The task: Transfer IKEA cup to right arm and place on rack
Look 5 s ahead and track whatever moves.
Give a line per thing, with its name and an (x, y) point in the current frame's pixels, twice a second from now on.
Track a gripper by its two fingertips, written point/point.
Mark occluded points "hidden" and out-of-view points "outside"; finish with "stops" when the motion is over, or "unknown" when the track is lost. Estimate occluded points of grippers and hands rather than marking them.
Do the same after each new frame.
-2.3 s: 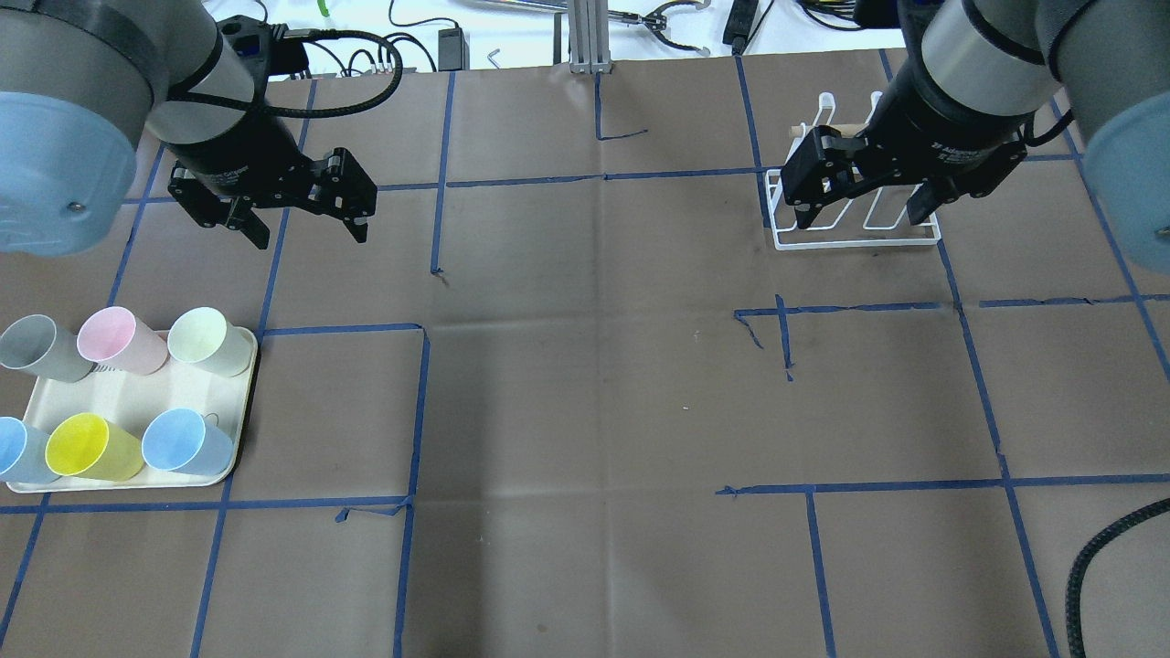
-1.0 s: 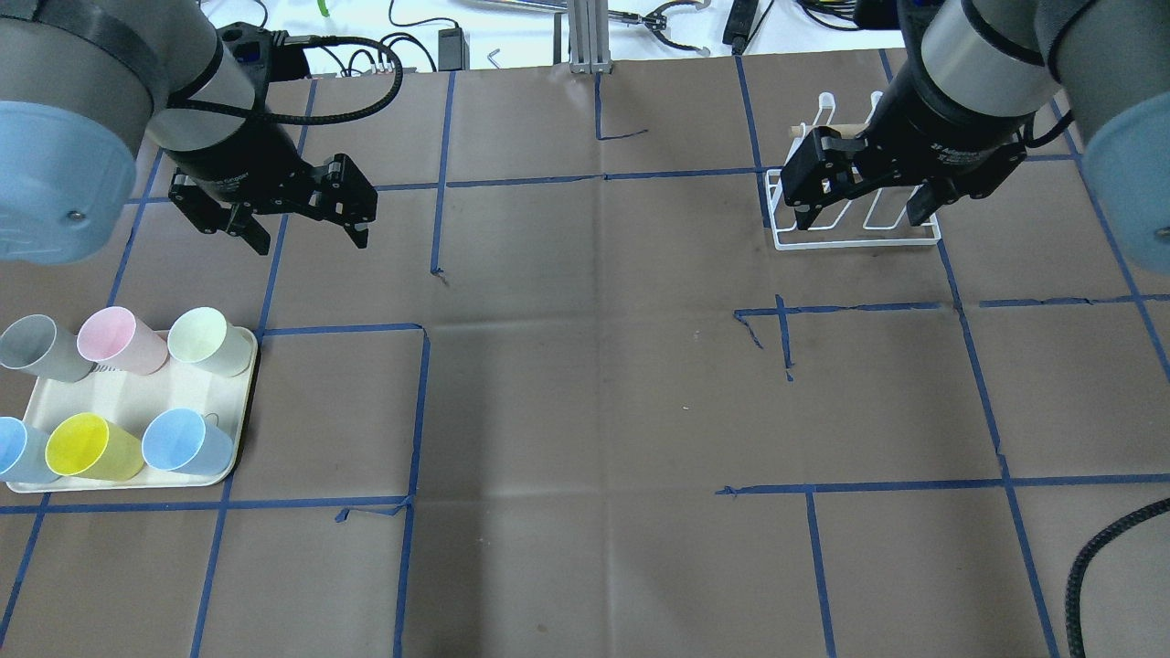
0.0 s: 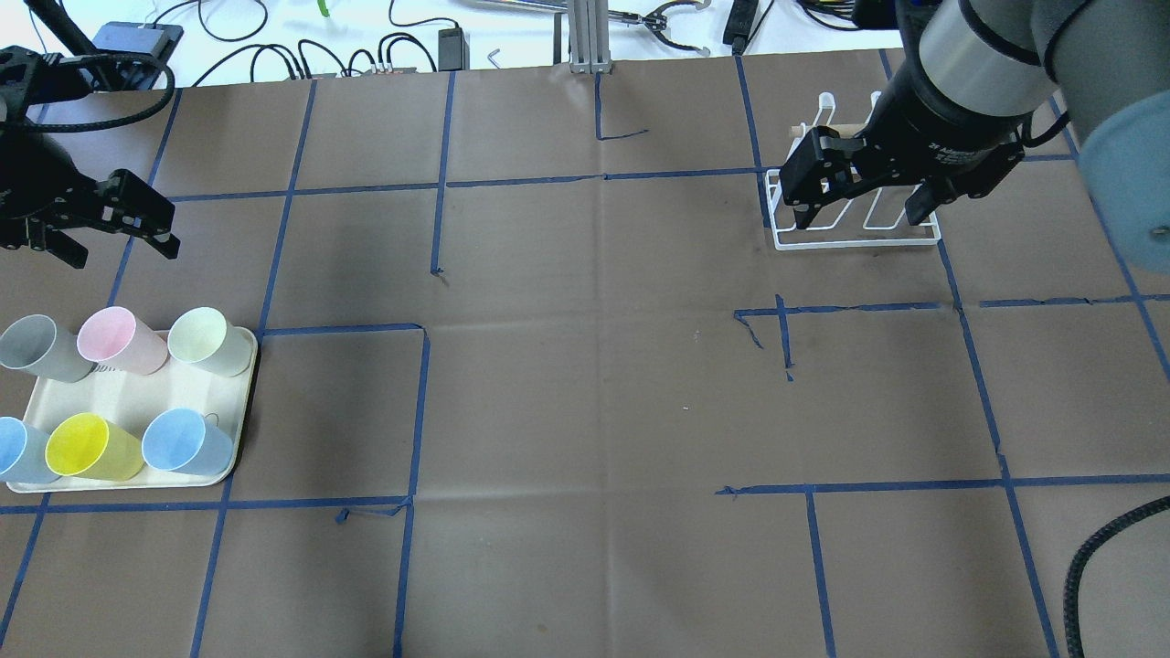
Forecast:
white cup: (210, 342) (210, 342) (210, 342) (210, 342) (208, 344) (207, 345) (195, 289) (182, 226) (240, 172) (339, 123) (438, 73)
robot's left gripper: (88, 261)/(173, 252) (112, 297)/(190, 291) (164, 322)/(233, 316) (198, 354)/(262, 348) (198, 353)/(259, 350) (218, 345)/(234, 344) (197, 313)/(199, 313) (169, 228)/(171, 228) (268, 166)/(270, 167) (399, 85)/(400, 85) (471, 45)/(472, 45)
robot's right gripper: (802, 220)/(903, 218) (803, 221)/(904, 219) (802, 221)/(903, 219) (802, 221)/(903, 219) (801, 222)/(902, 219) (801, 221)/(901, 218) (796, 221)/(895, 220) (768, 181)/(861, 183) (718, 144)/(802, 148) (687, 102)/(759, 139) (687, 90)/(723, 164)

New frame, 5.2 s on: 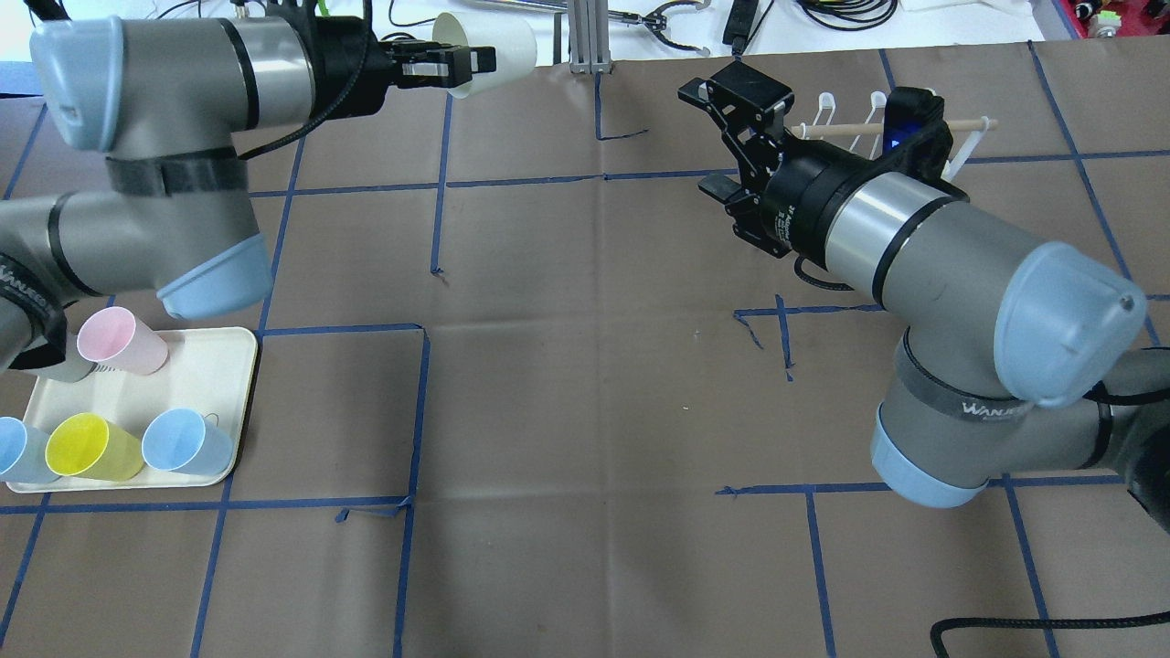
white cup: (486, 49) (555, 110) (597, 148) (618, 165) stops
robot's left gripper: (495, 60)/(496, 60) (565, 135)/(567, 136) (614, 176)/(615, 177) (628, 191)/(629, 191) (628, 191)/(629, 192) (628, 191)/(629, 191) (628, 190)/(629, 191) (628, 190)/(630, 191) (628, 190)/(629, 191) (628, 189)/(629, 190) (618, 179)/(631, 185)
robot's right gripper: (690, 91)/(705, 176) (700, 120)/(693, 209) (692, 147)/(691, 233) (671, 150)/(676, 235) (645, 140)/(653, 225) (625, 130)/(634, 215) (623, 115)/(633, 202) (623, 121)/(633, 207) (622, 126)/(631, 207) (618, 132)/(626, 195) (618, 131)/(626, 193)

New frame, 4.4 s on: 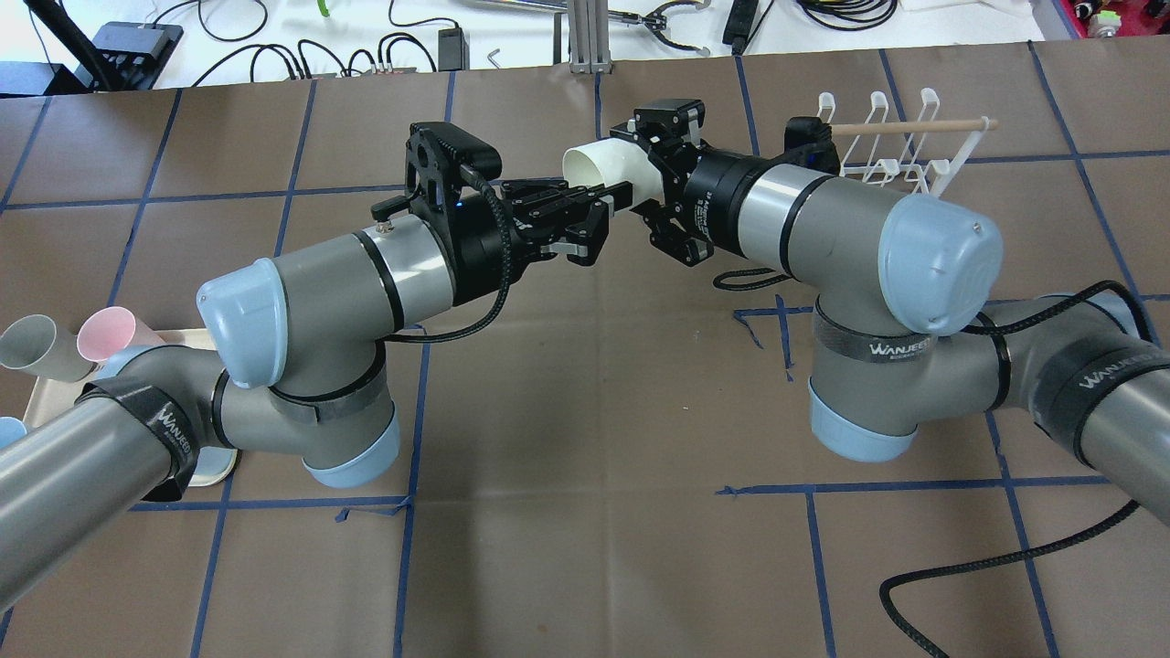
white cup: (616, 170) (616, 170) (617, 167) (632, 150) (686, 118) (750, 79) (805, 54) (833, 42) (830, 46) (825, 76) (820, 103)
robot's left gripper: (628, 190)/(629, 190) (624, 182)/(630, 185) (577, 166)/(630, 189) (490, 159)/(552, 176) (414, 152)/(479, 142) (326, 173)/(404, 154) (273, 224)/(362, 210) (258, 239)/(350, 227) (157, 298)/(249, 291) (55, 417)/(146, 413) (69, 418)/(153, 412)
robot's right gripper: (619, 133)/(626, 195) (617, 131)/(626, 194) (618, 129)/(626, 191) (632, 103)/(639, 166) (686, 72)/(704, 128) (746, 30)/(787, 66) (803, 7)/(856, 21) outside/(872, 1) (810, 13)/(862, 14) (807, 42)/(857, 43) (808, 59)/(858, 60)

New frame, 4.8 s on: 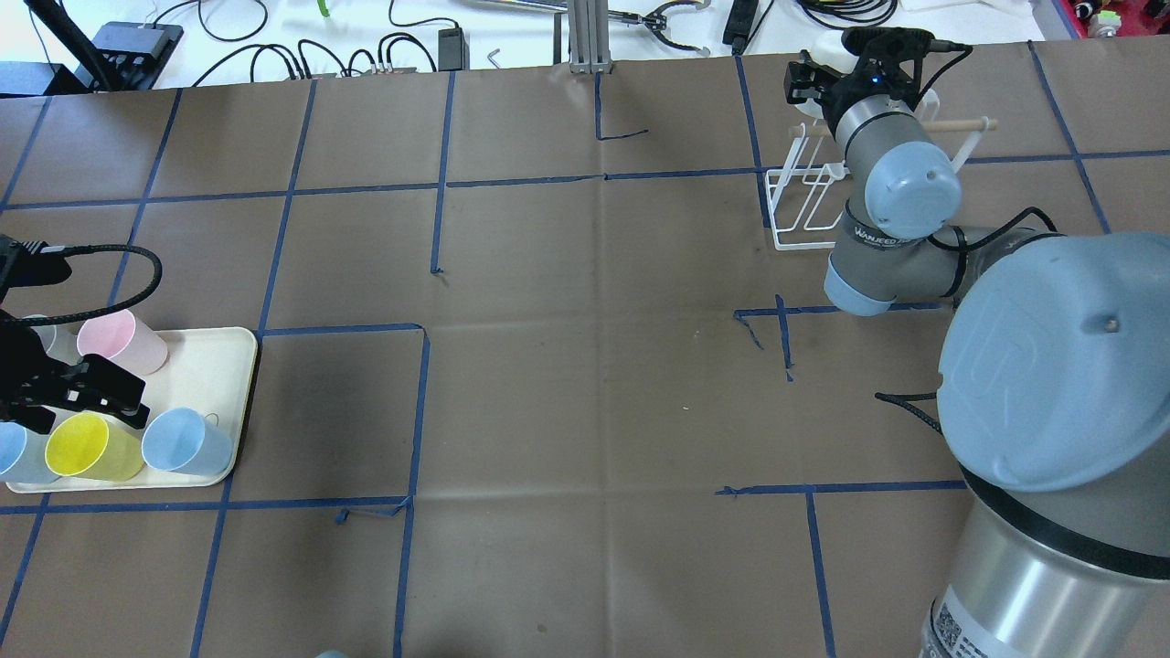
white cup: (823, 95) (816, 117) (816, 126) stops
light blue cup: (186, 442) (186, 442) (186, 442) (186, 442) (171, 432) (153, 421) (144, 343) (236, 200) (343, 89) (425, 35) (486, 40)
robot's left gripper: (55, 424)/(142, 419) (103, 414)/(181, 410) (156, 437)/(228, 434) (175, 448)/(243, 446) (183, 447)/(226, 447) (184, 437)/(185, 437) (162, 346)/(163, 346) (244, 179)/(246, 179) (357, 79)/(359, 79) (426, 35)/(427, 36) (502, 64)/(503, 65)
robot's right gripper: (807, 56)/(856, 57) (803, 61)/(869, 60) (805, 34)/(877, 32) outside (793, 11)/(880, 24) (727, 43)/(790, 83) (733, 42)/(761, 114) (728, 66)/(737, 147) (733, 75)/(737, 157) (729, 88)/(734, 170) (715, 95)/(711, 182)

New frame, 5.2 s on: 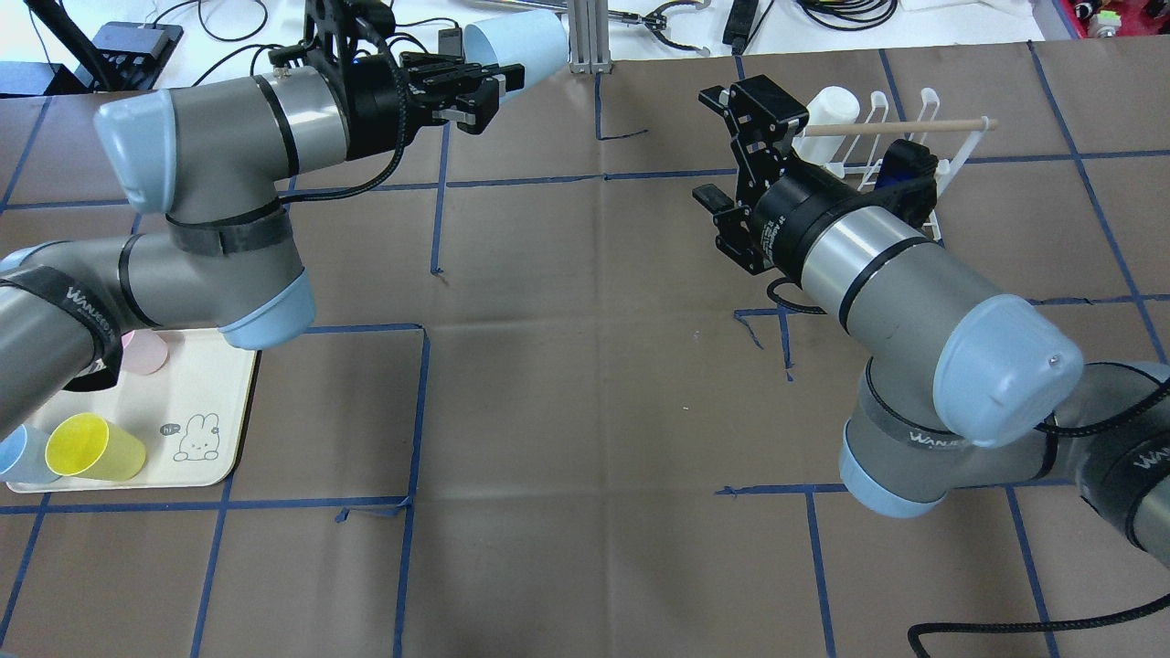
light blue cup: (516, 48) (559, 96) (587, 115) stops
robot's left gripper: (523, 76)/(524, 77) (566, 127)/(567, 128) (590, 144)/(592, 145) (592, 147)/(593, 148) (592, 147)/(593, 148) (591, 146)/(593, 147) (591, 146)/(593, 147) (591, 146)/(593, 146) (591, 145)/(593, 146) (581, 134)/(599, 147) (527, 117)/(580, 154)
robot's right gripper: (709, 95)/(701, 184) (704, 102)/(695, 191) (676, 107)/(674, 195) (652, 99)/(660, 185) (633, 79)/(643, 165) (614, 61)/(626, 147) (599, 56)/(612, 142) (596, 61)/(609, 142) (593, 70)/(603, 128) stops

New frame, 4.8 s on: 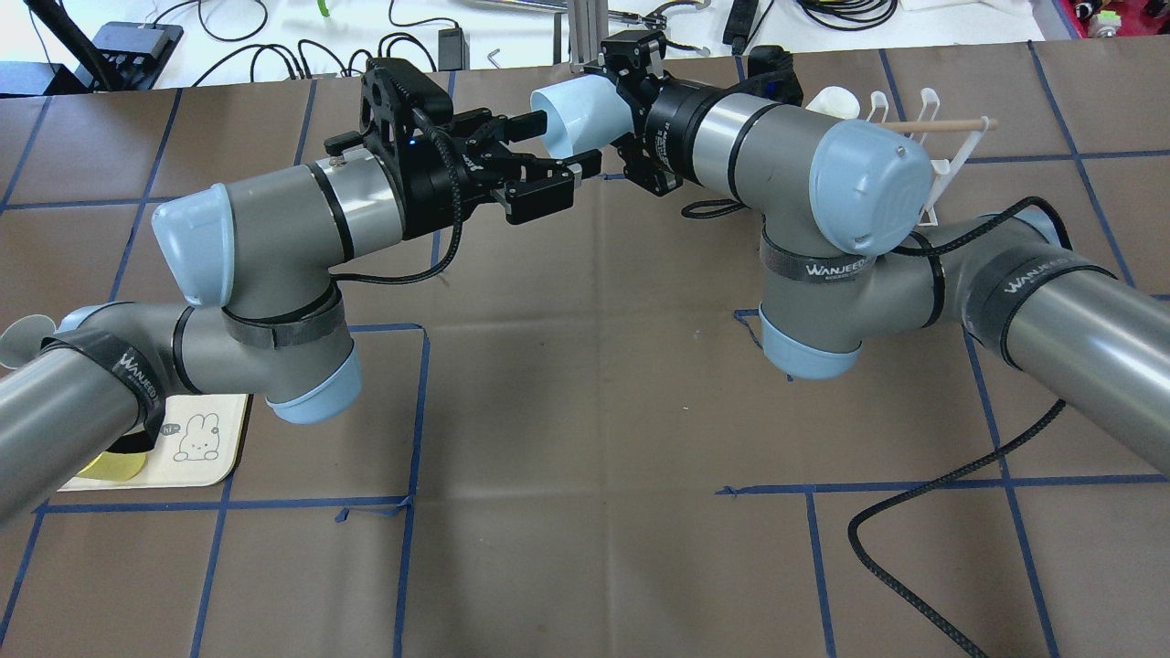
light blue cup: (585, 115) (607, 105) (702, 76) (801, 48) (893, 32) (929, 27) (940, 38) (931, 69) (922, 98) (910, 122) (910, 122)
robot's left gripper: (552, 123)/(597, 155) (463, 110)/(515, 142) (387, 104)/(444, 114) (326, 133)/(395, 128) (286, 211)/(369, 208) (269, 252)/(357, 246) (260, 246)/(350, 237) stops
robot's right gripper: (593, 68)/(603, 126) (608, 52)/(620, 109) (693, 18)/(713, 68) outside/(846, 13) outside outside outside (907, 39)/(955, 36) (908, 56)/(956, 53) (905, 44)/(975, 40) (915, 19)/(989, 17)

